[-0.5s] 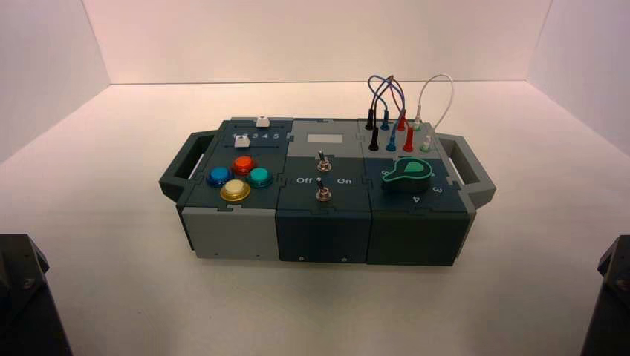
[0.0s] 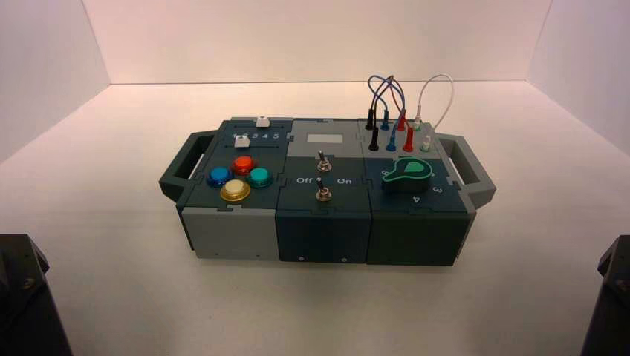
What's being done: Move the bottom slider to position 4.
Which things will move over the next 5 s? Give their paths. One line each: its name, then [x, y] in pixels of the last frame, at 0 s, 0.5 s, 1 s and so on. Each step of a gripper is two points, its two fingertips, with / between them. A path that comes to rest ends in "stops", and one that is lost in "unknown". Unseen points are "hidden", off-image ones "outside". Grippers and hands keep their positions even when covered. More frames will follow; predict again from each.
white slider knob: [242, 142] [242, 142] [242, 142] [242, 142] [242, 142] [242, 142] [242, 142] [242, 142] [245, 142] [252, 142] [262, 142]
robot's left gripper: outside outside outside [176, 108]/[176, 108] [198, 124]/[198, 124] [214, 137]/[214, 137] [228, 133]/[228, 133] [234, 140]/[234, 140] [235, 146]/[235, 146] [242, 147]/[242, 147] [253, 149]/[253, 149]
robot's right gripper: outside outside outside [420, 49]/[421, 49] [411, 63]/[411, 63] [400, 63]/[400, 63] [395, 68]/[395, 68] stops

